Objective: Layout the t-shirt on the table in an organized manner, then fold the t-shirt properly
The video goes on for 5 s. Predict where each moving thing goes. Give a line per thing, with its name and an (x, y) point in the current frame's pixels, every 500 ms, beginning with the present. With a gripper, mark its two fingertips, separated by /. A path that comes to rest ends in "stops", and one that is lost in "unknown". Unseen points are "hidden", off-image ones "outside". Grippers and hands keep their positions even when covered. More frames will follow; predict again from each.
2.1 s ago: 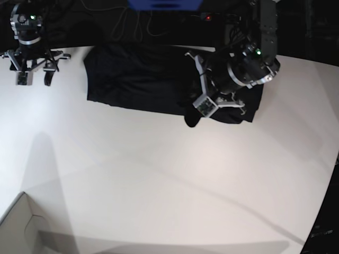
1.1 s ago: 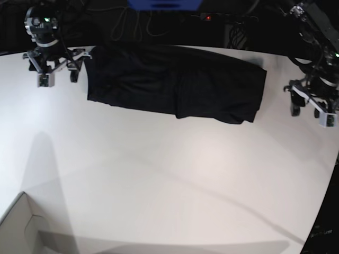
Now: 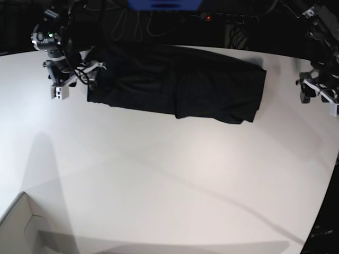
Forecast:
black t-shirt: (175, 84) (175, 84) (175, 84) (176, 84) (177, 84) (177, 85) (168, 90) (176, 92) (190, 91) (199, 92) (208, 96)
robot's left gripper: (321, 100)/(303, 100) (321, 101)/(303, 101) (321, 101)/(303, 101) (321, 103)/(303, 103) (321, 102)/(303, 102) (322, 102)/(304, 102) (319, 91)/(301, 91) (315, 86)/(297, 86) (293, 85)/(275, 85) (274, 92)/(256, 90) (267, 95)/(249, 91)
robot's right gripper: (94, 86)/(75, 84) (100, 94)/(79, 93) (100, 87)/(81, 82) (99, 82)/(80, 78) (108, 82)/(97, 80) (107, 83)/(105, 83) (94, 105)/(92, 105) (115, 108)/(113, 108) (150, 113)/(148, 114) (176, 125)/(173, 126) (226, 115)/(224, 117)

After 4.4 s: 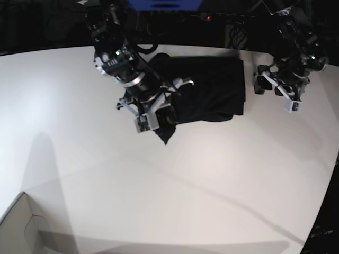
black t-shirt: (197, 91) (208, 96) stops
robot's left gripper: (274, 93)/(256, 90) (268, 94)/(251, 91) (268, 94)/(250, 91) (274, 92)/(257, 89) (289, 88)/(271, 86) (300, 80)/(281, 79) (307, 83)/(289, 83) stops
robot's right gripper: (173, 121)/(170, 122) (217, 123)/(215, 125) (251, 105)/(249, 107) (246, 106)/(245, 108) (249, 96)/(244, 101) (263, 103)/(249, 116) (233, 94)/(219, 106) (223, 79)/(210, 91) (230, 65)/(218, 78) (240, 56)/(230, 72) (236, 73)/(225, 87)

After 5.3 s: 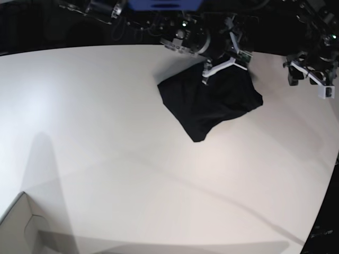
robot's left gripper: (309, 83)/(291, 83) (314, 86)/(294, 86) (303, 104)/(284, 103) (271, 100)/(253, 99) (263, 104)/(248, 104) (256, 109)/(255, 109) (262, 100)/(261, 101) (272, 93)/(256, 95) (269, 76)/(250, 77) (266, 67)/(248, 67) (271, 79)/(254, 77)
robot's right gripper: (250, 54)/(242, 70) (250, 62)/(242, 79) (213, 100)/(200, 113) (209, 98)/(195, 111) (206, 95)/(193, 108) (200, 95)/(187, 108) (197, 97)/(184, 109) (197, 97)/(183, 109) (193, 101)/(179, 113) (190, 98)/(176, 110) (189, 98)/(175, 110)

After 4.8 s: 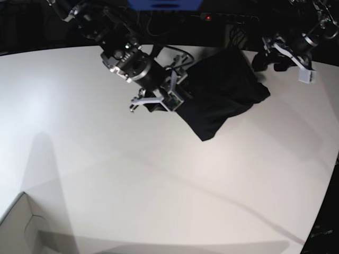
black t-shirt: (215, 93) (215, 93) (215, 93) (215, 93) (212, 93) (203, 102) (177, 117) (151, 122) (127, 112) (127, 112) (129, 116)
robot's left gripper: (275, 68)/(255, 67) (252, 75)/(235, 73) (266, 71)/(249, 72) (255, 73)/(238, 76) (247, 84)/(228, 85) (223, 97)/(219, 97) (199, 133)/(196, 129) (163, 144)/(163, 139) (126, 134)/(128, 130) (125, 136)/(127, 130) (116, 171)/(125, 144)
robot's right gripper: (189, 98)/(175, 110) (189, 98)/(175, 110) (186, 98)/(172, 110) (187, 97)/(173, 109) (154, 119)/(138, 128) (107, 124)/(91, 128) (70, 116)/(55, 118) (53, 102)/(38, 101) (58, 95)/(43, 93) (61, 96)/(46, 94) (61, 96)/(46, 94)

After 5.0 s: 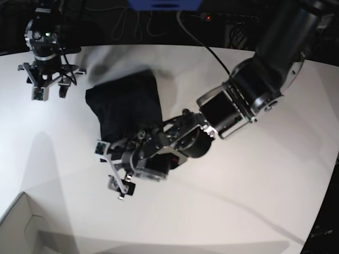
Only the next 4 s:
robot's left gripper: (116, 171)/(125, 144) (159, 215)/(156, 186) (257, 166)/(241, 144) (282, 135)/(263, 116) (302, 114)/(302, 114) (295, 61)/(295, 61) (271, 13)/(270, 13) (249, 8)/(249, 8) (232, 1)/(232, 1)
robot's right gripper: (61, 96)/(46, 94) (75, 108)/(59, 107) (90, 112)/(75, 112) (103, 102)/(88, 103) (45, 85)/(45, 85) (34, 41)/(34, 41) (47, 8)/(47, 8) outside outside

